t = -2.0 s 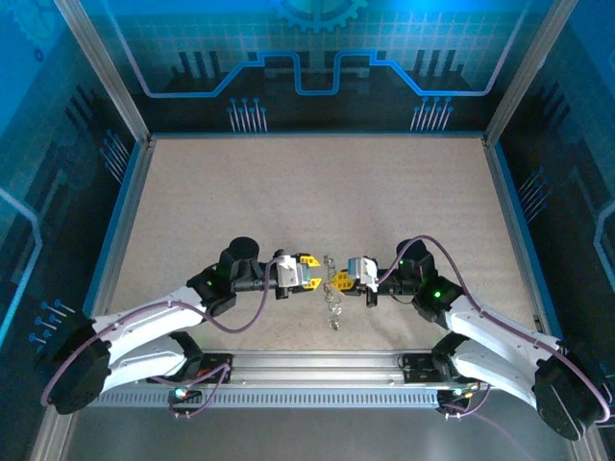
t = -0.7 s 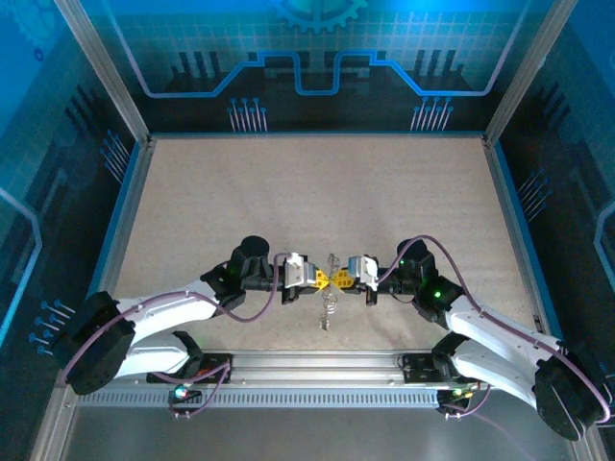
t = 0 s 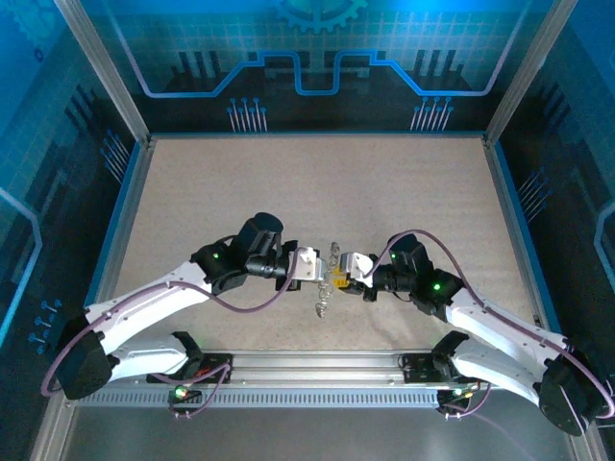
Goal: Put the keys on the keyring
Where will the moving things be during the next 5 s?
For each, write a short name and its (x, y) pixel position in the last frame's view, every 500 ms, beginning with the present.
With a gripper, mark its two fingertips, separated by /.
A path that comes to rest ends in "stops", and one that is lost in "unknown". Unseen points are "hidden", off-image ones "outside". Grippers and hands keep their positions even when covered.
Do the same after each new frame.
metal keyring holder with rings: (328, 279) (321, 291) (325, 293) (328, 290) (328, 284) (328, 286) (326, 281) (321, 287) (325, 287) (328, 284) (327, 279)

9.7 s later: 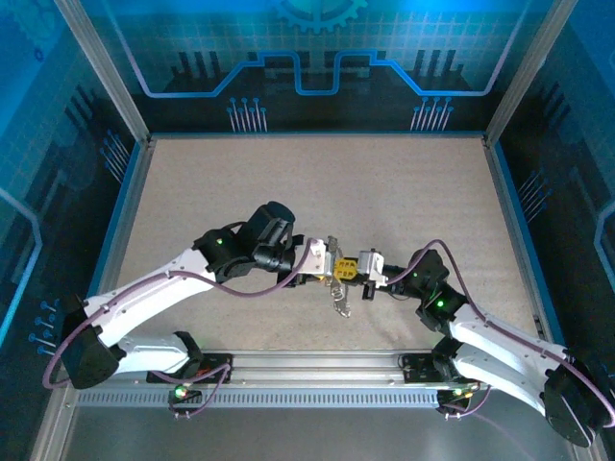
metal keyring holder with rings: (337, 278) (330, 278) (327, 278) (327, 278) (327, 278) (328, 278) (328, 278) (327, 278) (325, 279) (323, 280) (320, 277)
robot's left gripper: (326, 270)/(325, 274) (326, 267)/(325, 274) (324, 264)/(324, 271) (324, 265)/(323, 275) (324, 270)/(324, 270) (320, 270)/(320, 270) (317, 269)/(316, 277) (319, 266)/(319, 274) (315, 262)/(315, 271) (319, 267)/(319, 276) (318, 268)/(318, 268)

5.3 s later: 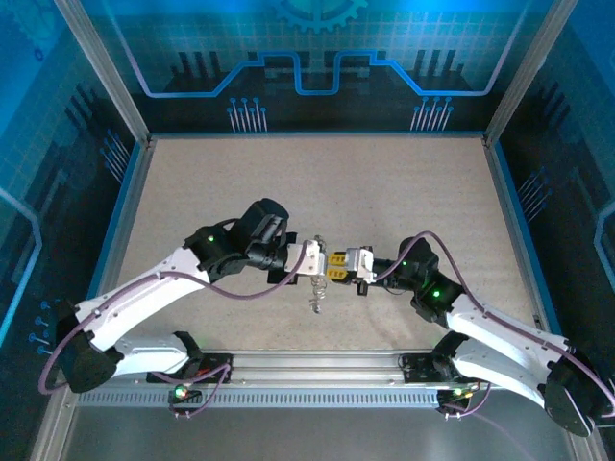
metal keyring holder with rings: (318, 275) (316, 277) (315, 280) (320, 278) (324, 281) (326, 277) (327, 279) (326, 282) (331, 280) (331, 278) (328, 275)
robot's left gripper: (315, 267)/(315, 267) (312, 271)/(311, 271) (313, 269)/(312, 270) (317, 268)/(316, 269) (319, 268)/(319, 272) (321, 265)/(321, 266) (320, 269)/(319, 269) (319, 269)/(319, 270) (314, 251)/(315, 264) (318, 252)/(319, 266) (322, 257)/(322, 266)

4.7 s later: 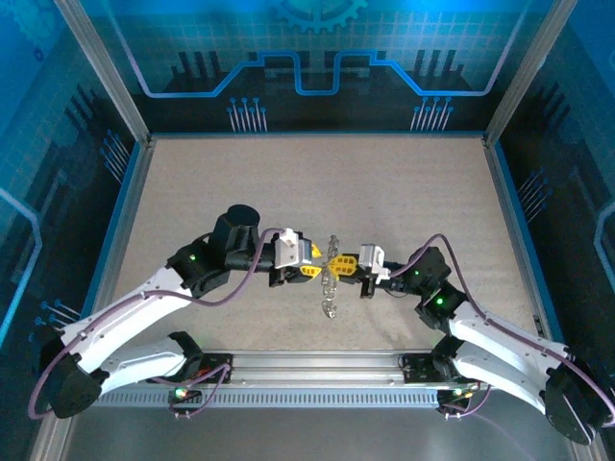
metal keyring holder with rings: (331, 277) (326, 274) (316, 274) (317, 285) (317, 286) (317, 286) (318, 284) (320, 283) (324, 280) (326, 285) (324, 288)
yellow key: (331, 273) (328, 269) (315, 264) hidden hidden (315, 277) (318, 277) (322, 277) (326, 278) (329, 282) (329, 284)
robot's left gripper: (320, 255)/(320, 269) (322, 262)/(322, 263) (314, 259)/(314, 260) (311, 270)/(311, 270) (311, 271)/(311, 271) (309, 269)/(309, 277) (310, 268)/(310, 278) (313, 268)/(314, 274) (315, 266)/(316, 280) (314, 276)/(315, 295) (317, 276)/(318, 297)
robot's right gripper: (329, 264)/(329, 264) (326, 263)/(326, 262) (323, 271)/(324, 263) (318, 274)/(320, 266) (316, 276)/(317, 270) (318, 271)/(318, 270) (318, 271)/(318, 271) (319, 270)/(319, 270) (324, 269)/(324, 269) (327, 276)/(327, 276) (325, 278)/(325, 278)

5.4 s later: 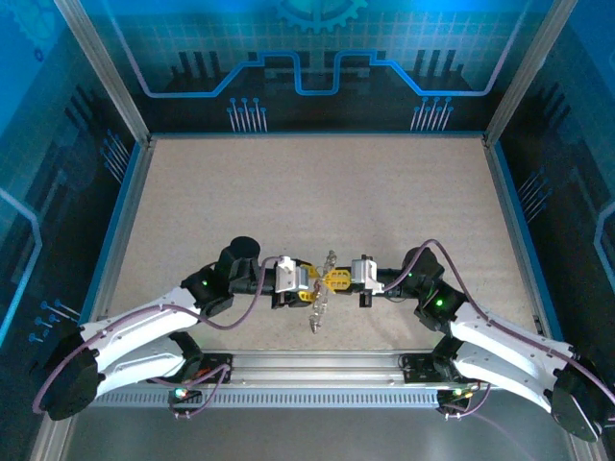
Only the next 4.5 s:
metal keyring holder with rings: (323, 290) (325, 288) (323, 284) (324, 288) (321, 286) (322, 278) (326, 246) (332, 209) (335, 233) (335, 238)
robot's left gripper: (320, 278)/(320, 295) (322, 282)/(322, 295) (320, 284)/(320, 287) (316, 283)/(316, 285) (313, 273)/(312, 275) (314, 262)/(313, 264) (308, 231)/(307, 232) (318, 193)/(317, 194) (329, 200)/(328, 201) (328, 206)/(327, 206)
robot's right gripper: (324, 279)/(324, 279) (323, 280)/(323, 279) (325, 278)/(325, 278) (327, 278)/(327, 278) (323, 274)/(323, 274) (325, 275)/(326, 266) (352, 257)/(359, 246) (380, 248)/(404, 233) (388, 252)/(422, 237) (386, 254)/(420, 238)

